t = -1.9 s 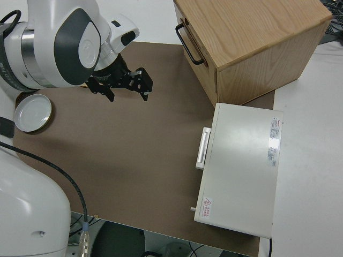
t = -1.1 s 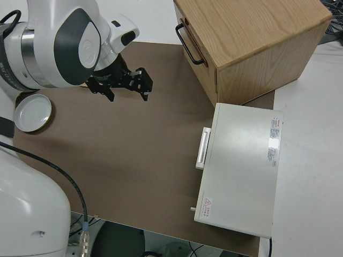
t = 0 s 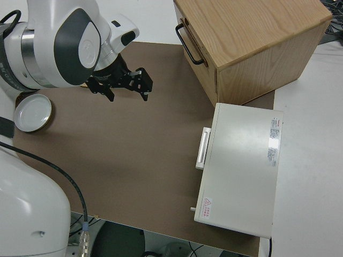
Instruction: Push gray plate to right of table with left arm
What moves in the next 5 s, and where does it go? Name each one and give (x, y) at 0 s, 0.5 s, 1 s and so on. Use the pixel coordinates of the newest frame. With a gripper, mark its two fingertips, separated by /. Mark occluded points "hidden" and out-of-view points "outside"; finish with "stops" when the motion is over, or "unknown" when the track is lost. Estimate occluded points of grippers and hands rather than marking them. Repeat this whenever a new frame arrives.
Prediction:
gray round plate: (33, 113) (33, 113) (33, 113) (33, 113) (33, 113) (33, 113) (33, 113) (34, 113) (39, 115) (46, 118) (53, 120)
left gripper: outside outside outside (13, 110)/(3, 115) (20, 114)/(9, 118) (23, 116)/(12, 120) (23, 117)/(14, 119) (21, 116)/(16, 117) (25, 118)/(21, 118) (32, 120)/(28, 120) (39, 122)/(36, 122)

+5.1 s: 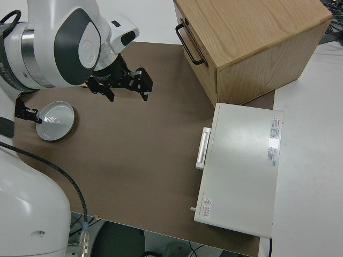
gray round plate: (55, 121) (66, 123) (80, 125) (95, 128) (109, 132) (124, 137) (128, 138) stops
left gripper: (41, 122)/(38, 122) (52, 124)/(48, 124) (66, 127)/(62, 127) (80, 130)/(76, 130) (93, 134)/(90, 134) (107, 139)/(103, 139) (115, 141)/(105, 143) (110, 136)/(97, 140) (98, 128)/(83, 132) (86, 120)/(70, 124) (50, 106)/(33, 109)

